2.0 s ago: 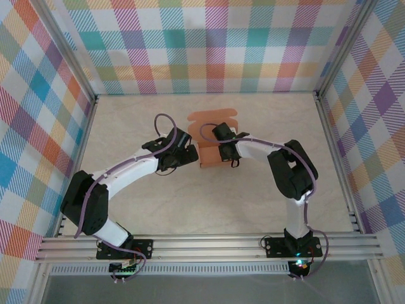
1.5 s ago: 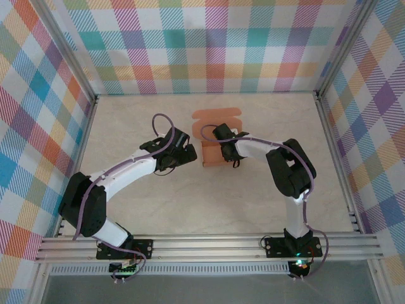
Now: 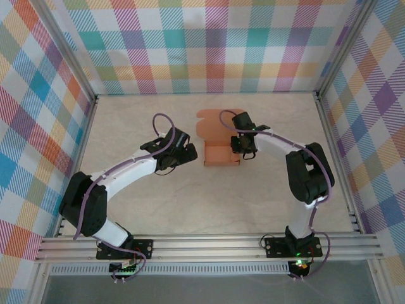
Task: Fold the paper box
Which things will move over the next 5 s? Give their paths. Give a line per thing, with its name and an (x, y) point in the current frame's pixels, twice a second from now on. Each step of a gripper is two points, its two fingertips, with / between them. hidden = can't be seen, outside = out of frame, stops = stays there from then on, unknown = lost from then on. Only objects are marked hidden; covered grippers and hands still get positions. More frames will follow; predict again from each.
robot's right gripper: (236, 148)/(241, 148) (237, 151)/(240, 151) (241, 155)/(242, 155) (241, 154)/(242, 154) (235, 155)/(241, 153) (234, 155)/(240, 154) (237, 154)/(238, 154) (237, 153)/(237, 152) (237, 152)/(237, 152) (234, 158)/(241, 156) (230, 150)/(246, 147)

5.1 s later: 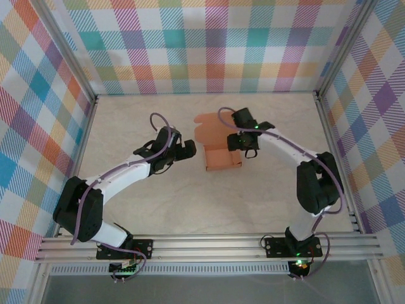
robot's left gripper: (169, 152)/(190, 147) (175, 144)/(194, 139) (194, 159)/(207, 153) (200, 160)/(208, 157) (198, 161)/(206, 158) (198, 152)/(206, 149) (201, 155)/(206, 153) stops
robot's right gripper: (233, 145)/(248, 143) (239, 152)/(248, 154) (241, 149)/(246, 154) (240, 152)/(243, 155) (237, 157)/(242, 163) (238, 157)/(241, 162) (236, 156)/(239, 160) (235, 156)/(238, 160) (235, 154)/(239, 157) stops

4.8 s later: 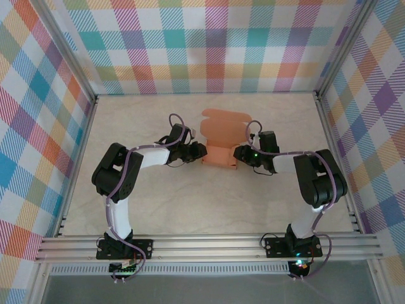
robot's left gripper: (204, 155)/(207, 153) (204, 155)/(207, 154) (204, 155)/(207, 154) (205, 156)/(208, 154) (210, 159)/(213, 157) stops
robot's right gripper: (233, 154)/(237, 156) (233, 154)/(238, 156) (234, 157)/(239, 158) (235, 159)/(240, 160) (242, 161)/(244, 161) (244, 160)/(245, 160) (240, 159)/(246, 159) (236, 159)/(251, 158) (237, 154)/(251, 156) (246, 156)/(250, 159) (245, 157)/(246, 158)

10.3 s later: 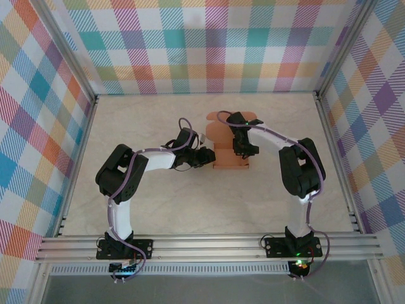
robot's left gripper: (213, 161)/(216, 159) (213, 161)/(216, 159) (213, 161)/(216, 159) (213, 161)/(216, 160) (213, 161)/(216, 160) (212, 161)/(215, 160) (212, 162)/(215, 160) (212, 161)/(215, 160) (211, 160)/(214, 158) (210, 159)/(213, 157) (193, 140)/(208, 139)
robot's right gripper: (243, 152)/(248, 152) (246, 153)/(247, 153) (246, 152)/(247, 152) (246, 151)/(246, 151) (243, 156)/(250, 155) (243, 153)/(251, 152) (246, 155)/(247, 155) (247, 154)/(247, 154) (244, 157)/(249, 157) (240, 156)/(253, 155) (247, 138)/(264, 137)

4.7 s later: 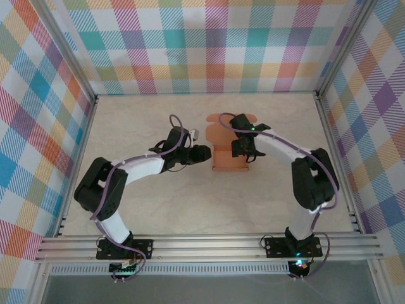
robot's left gripper: (205, 156)/(211, 154) (185, 129)/(201, 130) (187, 117)/(201, 122) (190, 120)/(203, 126) (191, 121)/(204, 127) (191, 121)/(204, 127) (192, 121)/(205, 127) (199, 112)/(210, 120) (203, 114)/(209, 123) (208, 121)/(209, 124) (209, 124)/(209, 124)
robot's right gripper: (240, 151)/(257, 150) (245, 136)/(260, 132) (246, 124)/(256, 118) (245, 130)/(250, 125) (250, 132)/(254, 128) (254, 135)/(258, 132) (255, 135)/(255, 135) (253, 136)/(253, 136) (249, 136)/(249, 136) stops

